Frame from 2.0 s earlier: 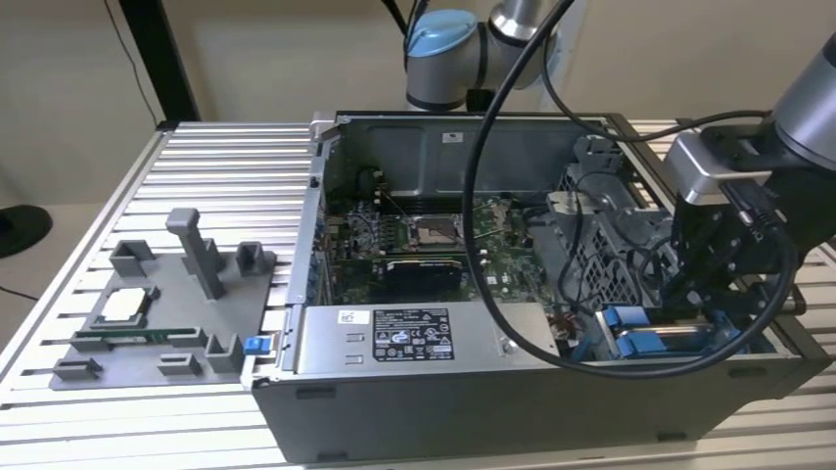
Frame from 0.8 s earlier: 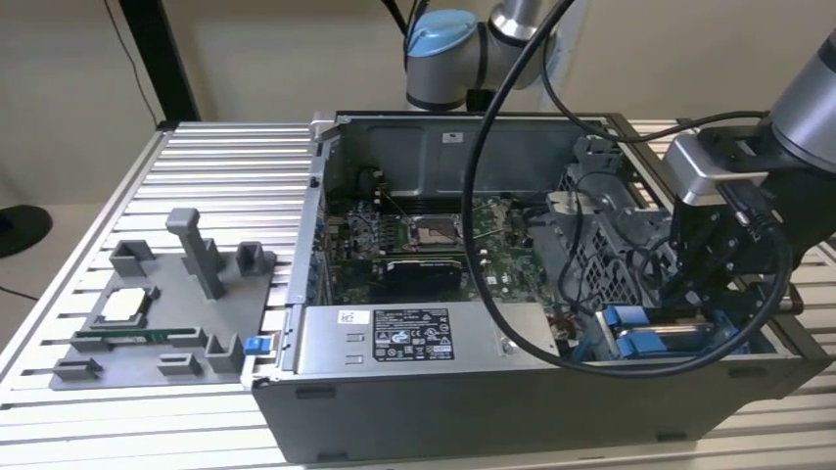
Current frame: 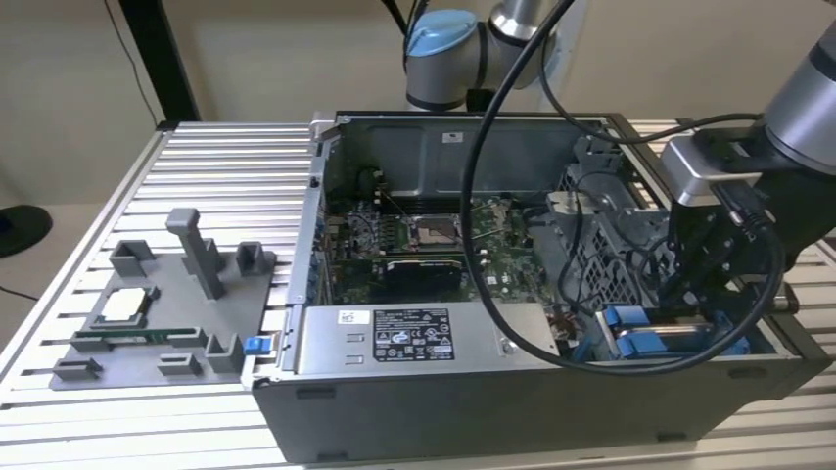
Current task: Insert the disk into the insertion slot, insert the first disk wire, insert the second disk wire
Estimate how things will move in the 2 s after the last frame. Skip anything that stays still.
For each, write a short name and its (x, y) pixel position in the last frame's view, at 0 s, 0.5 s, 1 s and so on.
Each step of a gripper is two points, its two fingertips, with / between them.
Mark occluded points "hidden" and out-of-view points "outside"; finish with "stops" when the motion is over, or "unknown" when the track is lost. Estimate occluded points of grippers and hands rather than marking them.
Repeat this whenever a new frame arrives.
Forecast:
gripper: (670, 304)/(670, 304) (669, 305)/(669, 305) (670, 287)/(683, 309) (660, 255)/(707, 334) (660, 255)/(707, 334)

